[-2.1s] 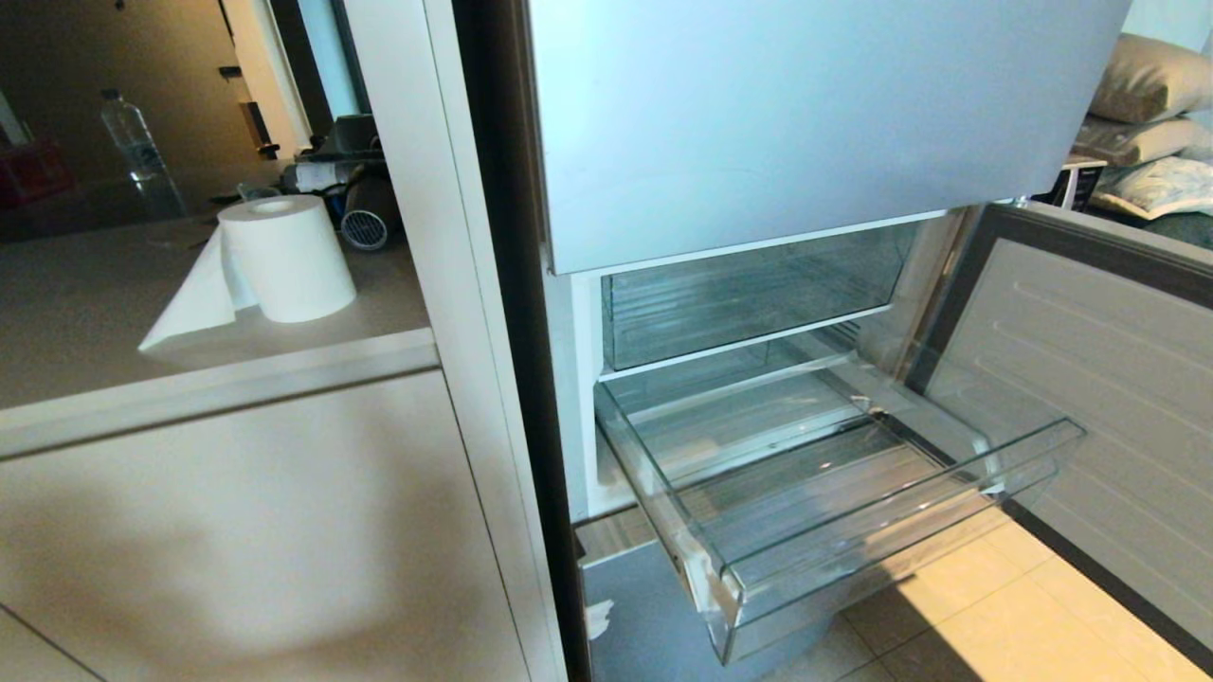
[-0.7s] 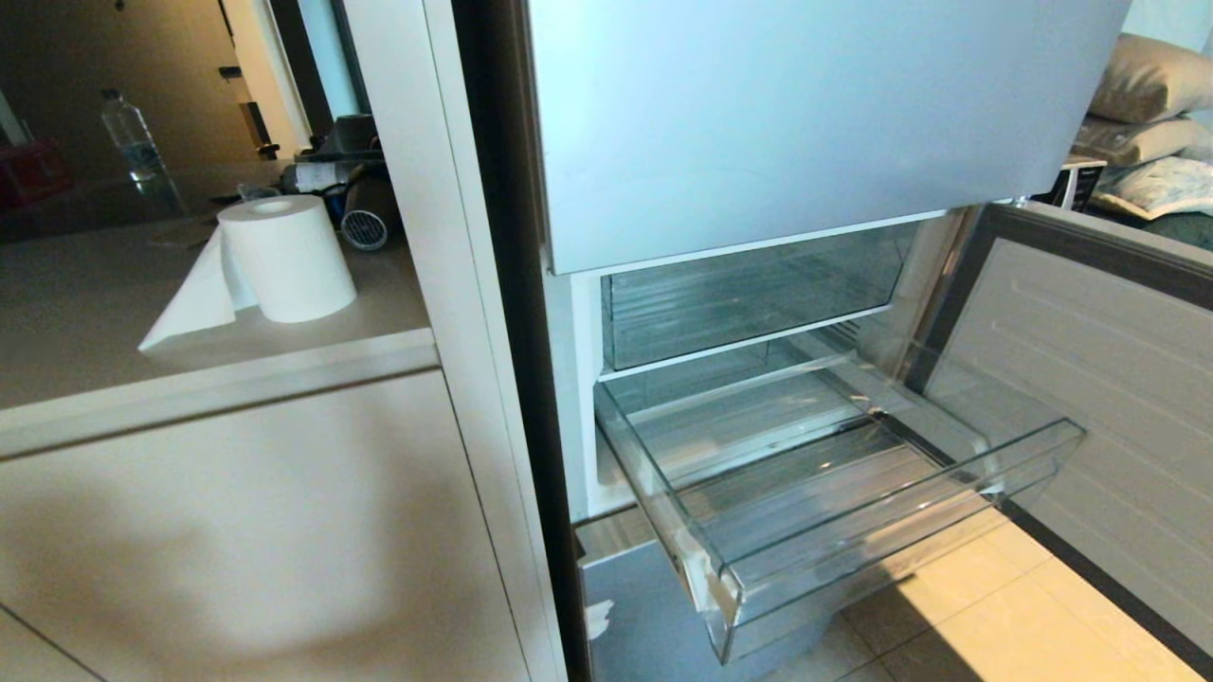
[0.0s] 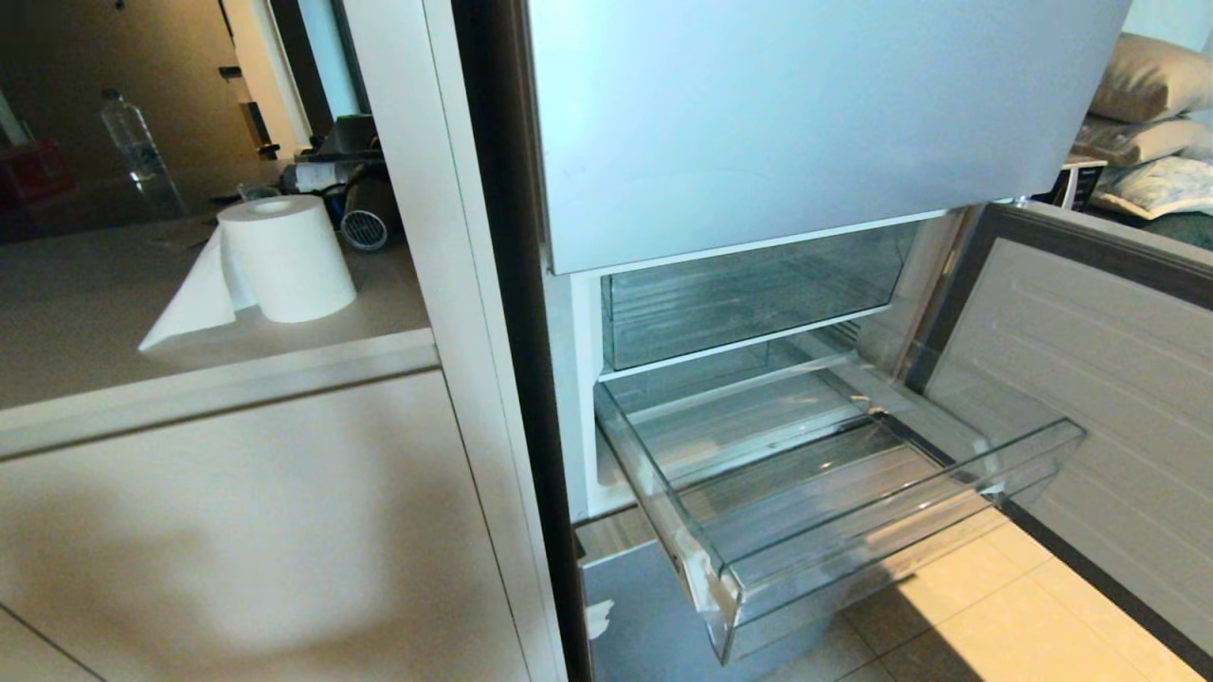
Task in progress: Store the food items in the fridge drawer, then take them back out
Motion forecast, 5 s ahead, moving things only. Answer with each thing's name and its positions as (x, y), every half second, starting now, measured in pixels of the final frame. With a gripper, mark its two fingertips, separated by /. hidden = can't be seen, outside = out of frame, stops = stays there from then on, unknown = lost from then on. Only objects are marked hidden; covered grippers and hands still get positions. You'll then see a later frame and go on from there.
clear plastic fridge drawer: (815, 481) (815, 481) (815, 481) (815, 481) (815, 481) (815, 481) (810, 478) (790, 464) (770, 451) (739, 394) (737, 390)
robot's right gripper: outside outside outside outside outside outside (1122, 437)/(1125, 438) (986, 562)/(988, 562) (829, 494)/(831, 495) (818, 435)/(819, 435) (917, 488)/(918, 489)

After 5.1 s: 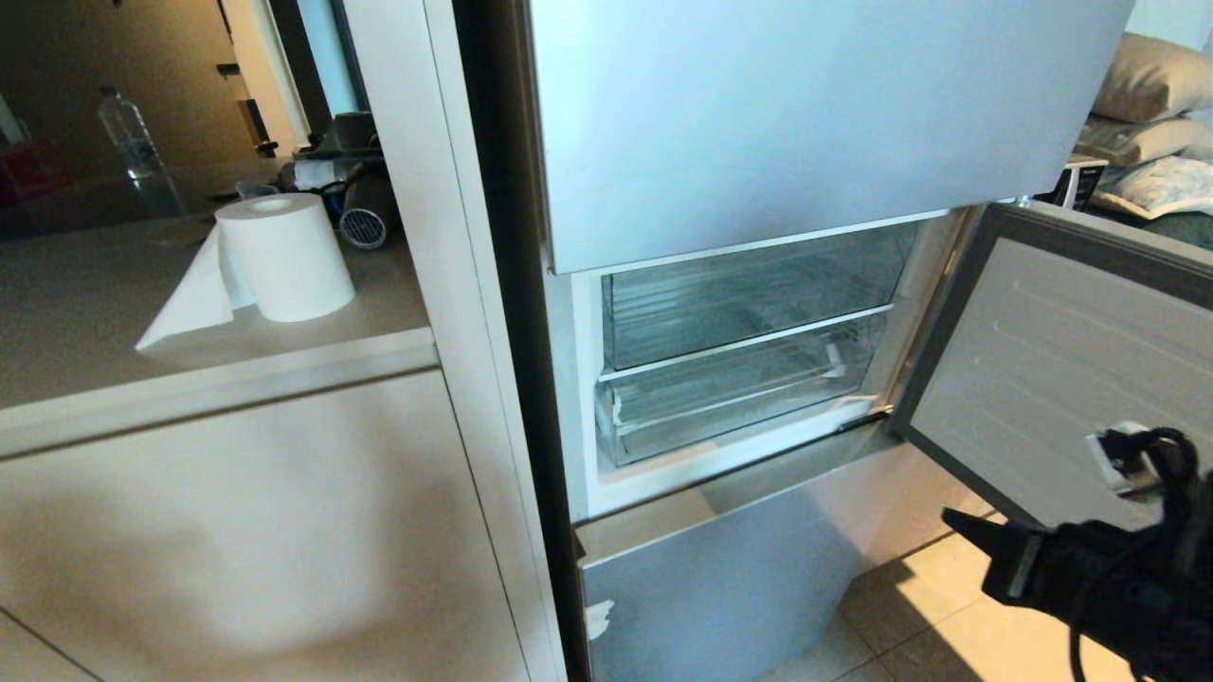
clear plastic fridge drawer: (737, 390) (737, 390) (737, 390) (737, 390) (732, 370) (725, 344) stops
silver fridge door: (1103, 413) (1103, 413) (1103, 413) (1103, 413) (1095, 396) (1080, 374) stops
robot's right gripper: (940, 496)/(942, 496) (1187, 632)/(1189, 631) outside outside outside outside outside outside outside outside outside

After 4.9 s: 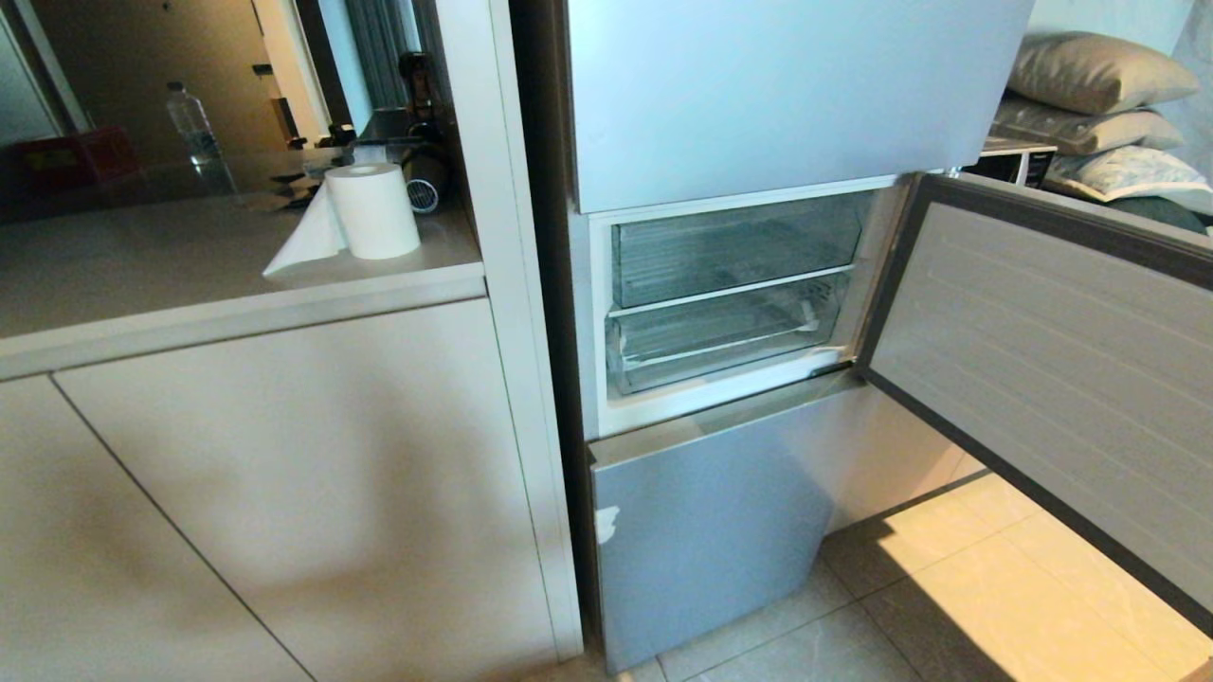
silver fridge door: (1075, 368) (1075, 368) (1070, 387) (1045, 404) (977, 410) (910, 416) (819, 379) (783, 338) (762, 313) stops
robot's right gripper: outside outside outside outside outside (1007, 376)/(1009, 378) (773, 309)/(774, 311) (683, 326)/(684, 327) (875, 352)/(877, 353) (1198, 566)/(1201, 566) outside

